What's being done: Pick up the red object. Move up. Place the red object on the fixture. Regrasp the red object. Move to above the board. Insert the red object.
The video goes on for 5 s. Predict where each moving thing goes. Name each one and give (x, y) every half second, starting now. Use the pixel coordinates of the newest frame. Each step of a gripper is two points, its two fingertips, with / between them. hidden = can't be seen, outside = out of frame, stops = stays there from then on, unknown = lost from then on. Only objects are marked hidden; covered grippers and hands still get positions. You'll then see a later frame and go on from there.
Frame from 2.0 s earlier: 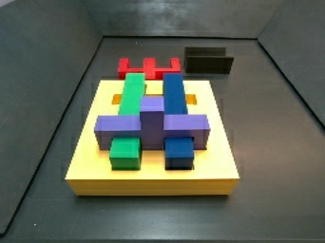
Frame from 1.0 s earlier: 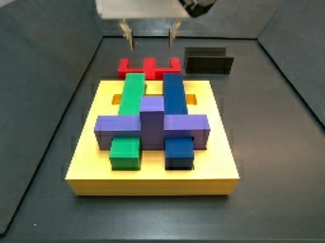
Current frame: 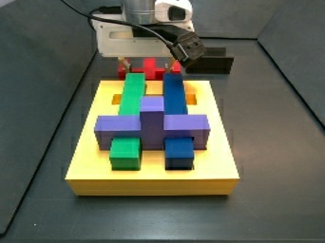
red three-pronged block: (149, 71) (149, 71) (145, 71) (143, 72) (143, 72) (145, 62) (148, 53) (164, 42) (180, 32) (190, 31) (198, 32)
robot gripper: (130, 78)/(167, 77) (129, 79)/(165, 79) (135, 79)/(153, 79) (136, 79)/(151, 79) (136, 79)/(150, 79) (138, 70)/(153, 70) (140, 62)/(156, 62) (156, 49)/(173, 49) (172, 35)/(190, 35) (185, 29)/(202, 30) (196, 25)/(213, 27)

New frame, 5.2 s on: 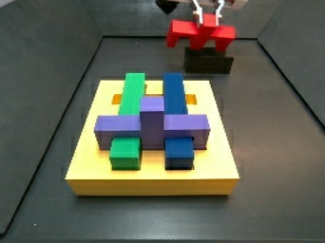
red three-pronged block: (202, 33) (207, 40) (212, 47) (212, 51) stops
robot gripper: (201, 24)/(217, 25) (205, 33)/(221, 34) (210, 42)/(225, 42) (202, 42)/(237, 42) (202, 39)/(239, 38) (202, 39)/(237, 37) (200, 39)/(234, 37) (198, 41)/(232, 39) (196, 43)/(230, 42) (196, 46)/(230, 45) (196, 49)/(230, 48)

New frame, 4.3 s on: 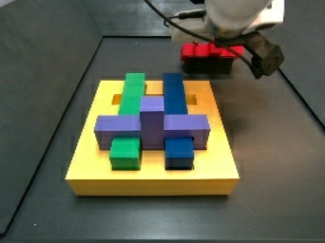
red three-pronged block: (212, 51) (212, 51) (212, 51) (212, 51) (212, 51) (211, 51) (211, 50) (211, 49) (210, 44) hidden hidden
robot gripper: (196, 45)/(230, 44) (196, 48)/(230, 47) (196, 51)/(230, 50) (196, 52)/(228, 51) (204, 52)/(223, 52) (205, 51)/(221, 51) (204, 50)/(220, 50) (204, 49)/(220, 49) (204, 44)/(220, 44) outside outside

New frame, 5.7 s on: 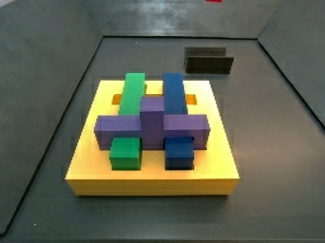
red three-pronged block: (167, 0) (162, 1) (148, 6) (149, 35) (152, 59) (155, 61) (155, 60) (154, 59) (152, 61) (151, 65) (151, 72)
robot gripper: outside outside outside outside (137, 47)/(164, 47) (142, 50)/(168, 49) (142, 49)/(168, 48) (140, 48)/(166, 47) (139, 50)/(165, 49) (138, 54)/(164, 54) (139, 62)/(163, 62)

